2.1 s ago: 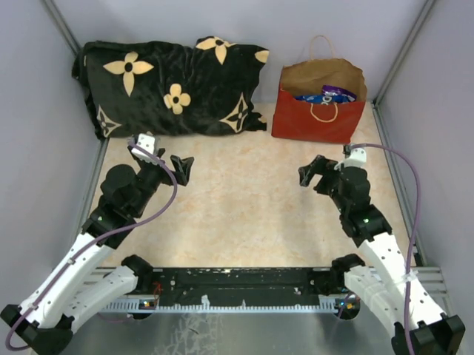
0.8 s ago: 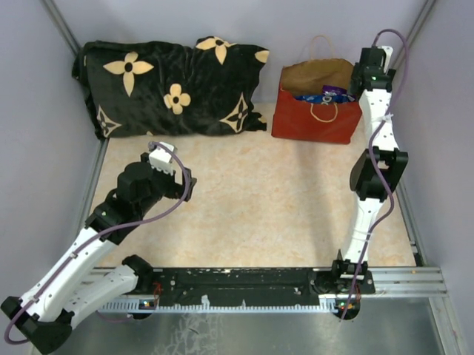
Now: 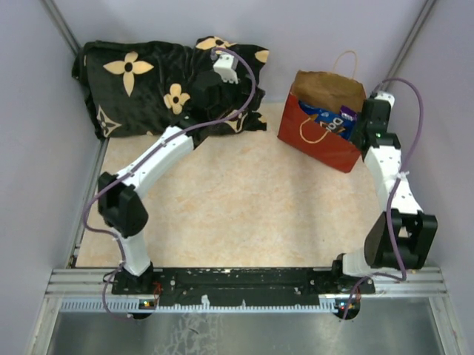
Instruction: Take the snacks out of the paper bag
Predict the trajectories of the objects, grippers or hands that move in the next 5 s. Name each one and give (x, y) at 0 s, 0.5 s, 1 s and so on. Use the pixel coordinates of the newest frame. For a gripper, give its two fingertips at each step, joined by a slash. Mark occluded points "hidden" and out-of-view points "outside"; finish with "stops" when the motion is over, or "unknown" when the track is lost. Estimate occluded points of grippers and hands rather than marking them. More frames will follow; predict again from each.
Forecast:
red paper bag: (324, 119) (327, 133) (324, 137) (309, 145) (287, 154) (286, 156) (279, 159) (254, 162) (239, 125) (239, 155) (239, 154)
blue Doritos bag: (326, 124) (328, 138) (325, 140) (310, 147) (282, 153) (282, 154) (277, 157) (254, 170) (239, 135) (240, 152) (240, 152)
robot's left gripper: (241, 89)/(264, 92) (292, 97)/(314, 107) (295, 98)/(295, 98) (263, 115)/(263, 115) (217, 108)/(244, 120) (246, 107)/(265, 124) (244, 123)/(244, 123) (209, 151)/(209, 151) (195, 118)/(195, 118) (179, 196)/(203, 197) (209, 106)/(237, 118)
robot's right gripper: (360, 137)/(360, 137) (352, 151)/(352, 151) (351, 152)/(352, 152) (337, 157)/(338, 157) (300, 142)/(331, 138) (321, 142)/(350, 147) (330, 160)/(330, 160) (302, 161)/(302, 161) (286, 115)/(286, 115) (289, 192)/(316, 190) (259, 130)/(289, 123)

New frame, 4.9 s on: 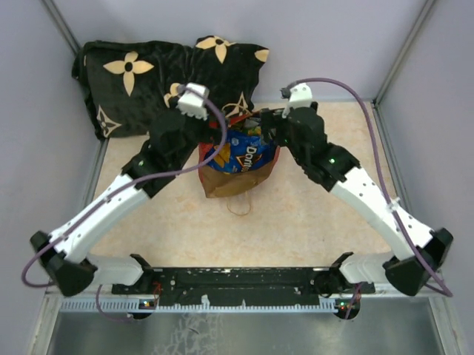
blue Doritos bag: (240, 152) (240, 152) (240, 156) (241, 160) (242, 160) (242, 160) (242, 160) (244, 162) (250, 178) (265, 173) (338, 157)
green and yellow candy packet: (258, 130) (258, 129) hidden hidden hidden hidden hidden hidden (258, 151) hidden (249, 165)
robot's left gripper: (199, 112)/(228, 120) (234, 103)/(234, 103) (232, 139)/(232, 139) (234, 139)/(234, 139) (230, 140)/(230, 140) (228, 146)/(228, 146) (236, 151)/(236, 151) (234, 149)/(234, 149) (229, 140)/(229, 140) (219, 133)/(219, 133) (209, 133)/(209, 133)
robot's right gripper: (262, 126)/(293, 121) (258, 181)/(276, 173) (224, 174)/(243, 180) (251, 162)/(253, 181) (257, 166)/(259, 178) (249, 162)/(258, 178) (256, 153)/(264, 171) (245, 169)/(245, 169) (252, 176)/(253, 176) (270, 162)/(270, 162) (355, 128)/(355, 128)

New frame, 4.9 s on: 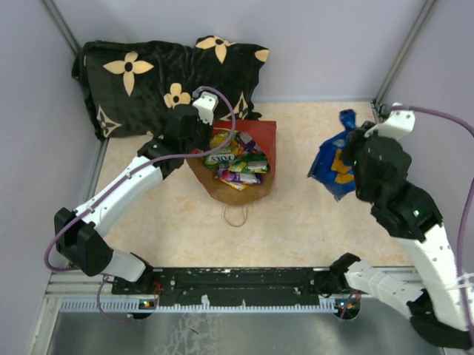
blue Doritos bag: (338, 159) (334, 145) (333, 137) (332, 138) (332, 143) (332, 143) (331, 143) (327, 146) (317, 152) (305, 159) (304, 159)
robot's left gripper: (210, 132)/(210, 132) (209, 136)/(209, 136) (209, 141)/(209, 141) (209, 142)/(209, 142) (209, 142)/(209, 142) (209, 141)/(209, 141) (209, 142)/(209, 142) stops
robot's right gripper: (349, 132)/(349, 132) (322, 116)/(346, 122) (327, 138)/(338, 143) (323, 144)/(332, 149) (339, 123)/(339, 123) (336, 159)/(336, 159) (343, 141)/(343, 141) (334, 146)/(343, 151) (326, 141)/(346, 149) (295, 162)/(317, 164) (323, 116)/(342, 127)

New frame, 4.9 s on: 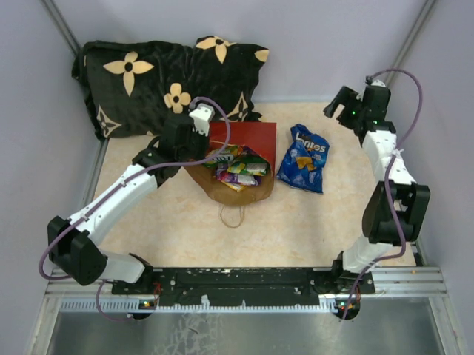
blue Doritos bag: (304, 159) (304, 159) (303, 158) (301, 154) (309, 138) (309, 138) (318, 152) (326, 154) (324, 154) (326, 148) (329, 147)
robot's right gripper: (323, 111)/(343, 121) (321, 142)/(325, 161) (329, 130)/(327, 145) (316, 123)/(316, 123) (328, 108)/(346, 120) (298, 117)/(310, 120) (310, 144)/(332, 148) (333, 109)/(333, 109) (324, 127)/(325, 127) (331, 119)/(332, 119) (326, 116)/(346, 125)

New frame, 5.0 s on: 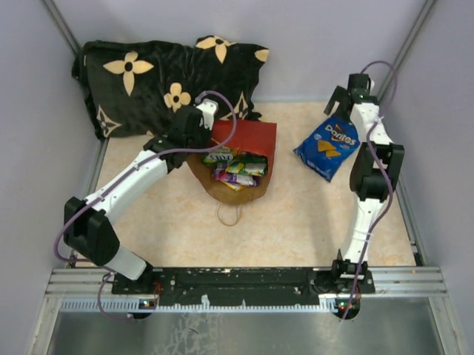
blue Doritos bag: (329, 147) (331, 146) (330, 144) (343, 136) (346, 137) stops
green and yellow candy packet: (247, 168) (247, 168) (247, 168) (247, 168) (247, 168) (247, 168) (247, 166) (252, 166) (244, 175) (294, 179) hidden
robot's left gripper: (206, 142)/(206, 142) (204, 141)/(204, 141) (205, 142)/(205, 142) (212, 147)/(212, 147) (214, 136)/(214, 136) (213, 132)/(213, 132) (215, 136)/(215, 136) (218, 140)/(218, 140) (216, 135)/(216, 135) (212, 130)/(212, 130) (209, 130)/(209, 130)
robot's right gripper: (327, 115)/(349, 125) (310, 150)/(330, 163) (310, 158)/(333, 165) (343, 160)/(368, 162) (329, 136)/(356, 142) (240, 187)/(255, 199) (236, 161)/(238, 180) (258, 170)/(259, 177) (248, 172)/(248, 173) (297, 177)/(297, 177) (313, 131)/(313, 131)

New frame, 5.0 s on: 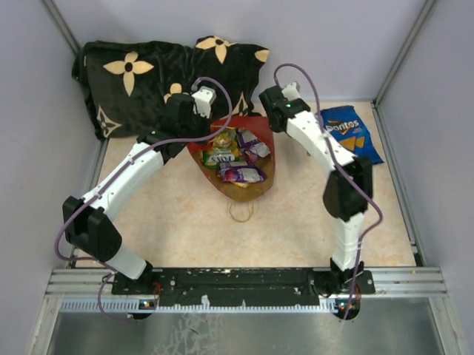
red paper bag: (234, 155) (229, 158) (227, 158) (228, 160) (230, 163) (229, 163) (227, 162) (226, 160) (226, 160) (225, 160) (221, 160)
green and yellow candy packet: hidden (290, 144) (290, 144) (290, 141) (289, 128) stops
robot's left gripper: (209, 131)/(209, 131) (205, 132)/(205, 132) (204, 133)/(204, 133) (209, 141)/(209, 141) (222, 149)/(222, 149) (217, 152)/(217, 152) (191, 144)/(217, 154) (148, 152)/(177, 148) (171, 179)/(194, 178) (183, 172)/(190, 171) (180, 178)/(180, 178)
robot's right gripper: (312, 130)/(312, 130) (278, 142)/(302, 141) (291, 138)/(308, 141) (284, 144)/(301, 144) (280, 122)/(298, 122) (288, 119)/(313, 123) (264, 172)/(291, 171) (256, 158)/(283, 155) (253, 165)/(279, 162) (264, 161)/(271, 161) (264, 164)/(264, 164)

